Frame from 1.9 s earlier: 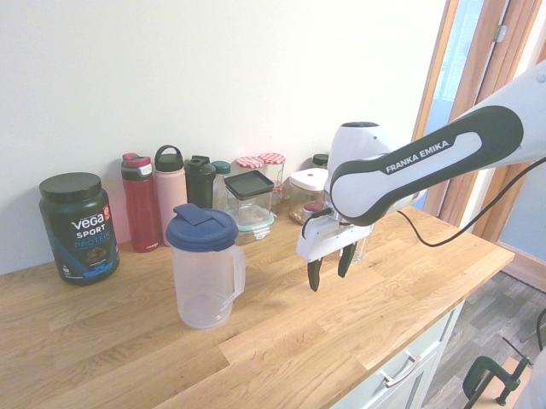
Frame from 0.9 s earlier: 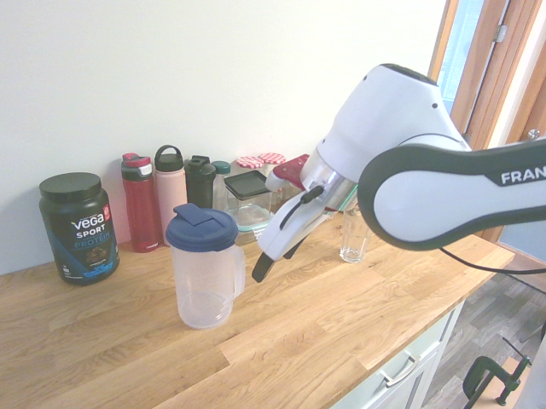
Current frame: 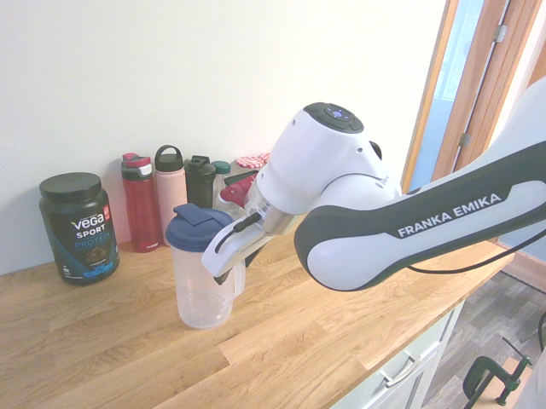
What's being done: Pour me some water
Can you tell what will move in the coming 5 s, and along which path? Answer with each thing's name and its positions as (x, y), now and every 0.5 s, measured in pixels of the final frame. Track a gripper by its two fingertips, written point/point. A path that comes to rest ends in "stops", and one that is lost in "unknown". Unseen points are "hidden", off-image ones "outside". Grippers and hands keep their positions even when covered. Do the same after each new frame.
clear pitcher with blue lid: (205, 267) (201, 265) (202, 259) (283, 245) (364, 230) (405, 214) (439, 198) (426, 183) (422, 193) (425, 192) (419, 190)
Franka gripper with black fingers: (218, 283)/(246, 266) (218, 276)/(229, 268) (225, 268)/(233, 262) (311, 248)/(316, 241) (397, 228)/(400, 221) (436, 204)/(435, 198) (467, 179)/(463, 176) (442, 162)/(439, 159) (434, 173)/(431, 170) stops

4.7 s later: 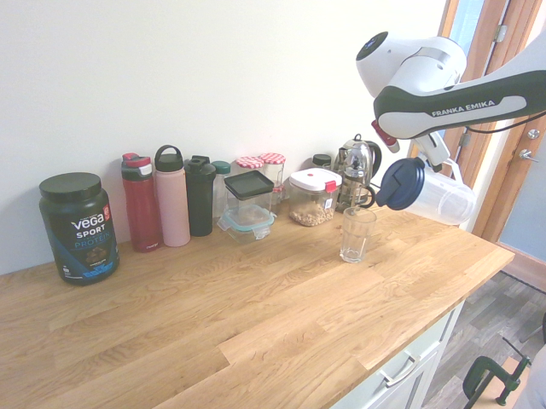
clear pitcher with blue lid: (426, 191) (416, 190) (406, 189) (402, 191) (404, 194) (409, 202) (347, 221) (254, 239) (205, 255) (204, 269) (205, 266)
Franka gripper with black fingers: (438, 171)/(434, 168) (432, 171)/(429, 168) (426, 171)/(423, 168) (424, 177)/(422, 173) (428, 186)/(426, 182) (436, 198)/(436, 192) (374, 225)/(379, 218) (273, 250)/(283, 244) (217, 265)/(231, 260) (218, 280)/(233, 274) (222, 281)/(236, 273)

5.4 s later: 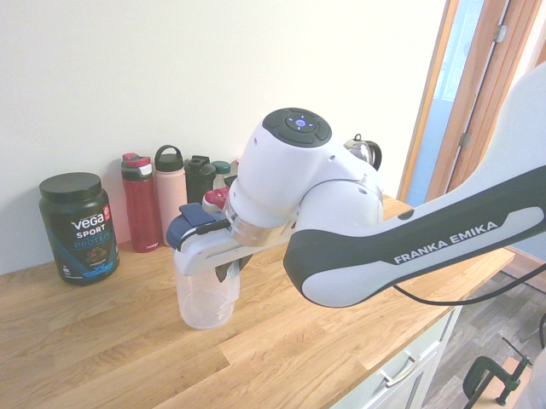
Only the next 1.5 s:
Franka gripper with black fingers: (221, 281)/(235, 274) (219, 285)/(236, 277) (220, 292)/(248, 277) (264, 297)/(289, 267)

